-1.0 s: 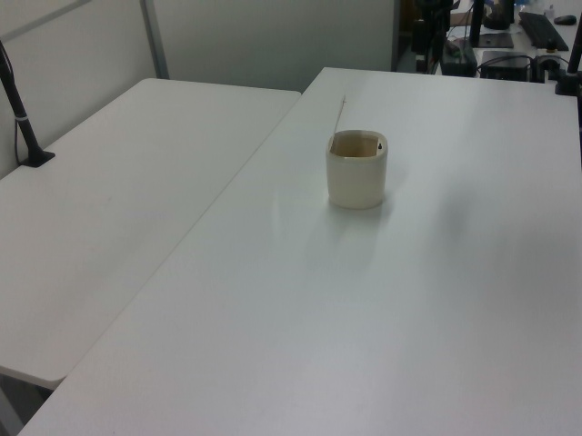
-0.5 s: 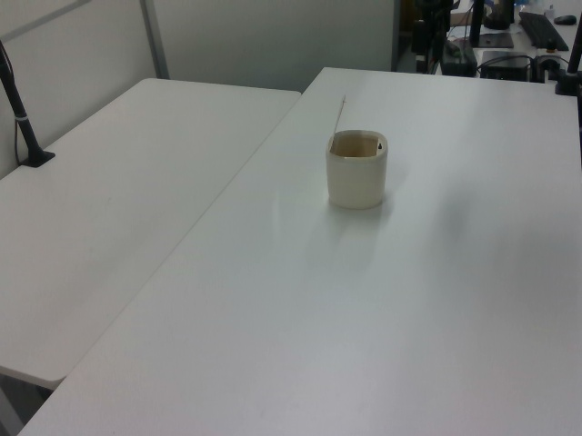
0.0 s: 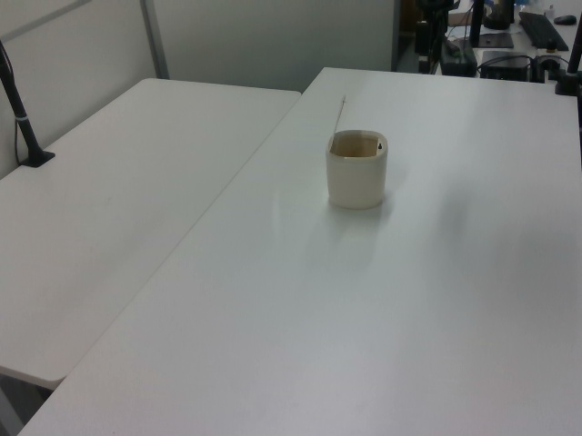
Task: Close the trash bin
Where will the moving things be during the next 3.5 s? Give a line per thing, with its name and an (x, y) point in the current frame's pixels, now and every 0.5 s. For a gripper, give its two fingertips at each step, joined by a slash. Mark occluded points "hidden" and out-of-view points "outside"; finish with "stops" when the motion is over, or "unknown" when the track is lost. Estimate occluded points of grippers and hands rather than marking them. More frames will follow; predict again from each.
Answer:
white trash bin lid: (338, 122) (338, 122) (338, 122) (338, 122) (343, 125) (353, 136) (356, 144) (356, 144)
gripper: (435, 58)/(424, 72) (405, 65)/(405, 66) (342, 77)/(342, 77) (324, 100)/(324, 100) (340, 117)/(340, 118) (358, 133)/(357, 133) (361, 144)/(361, 144) (385, 123)/(384, 123)

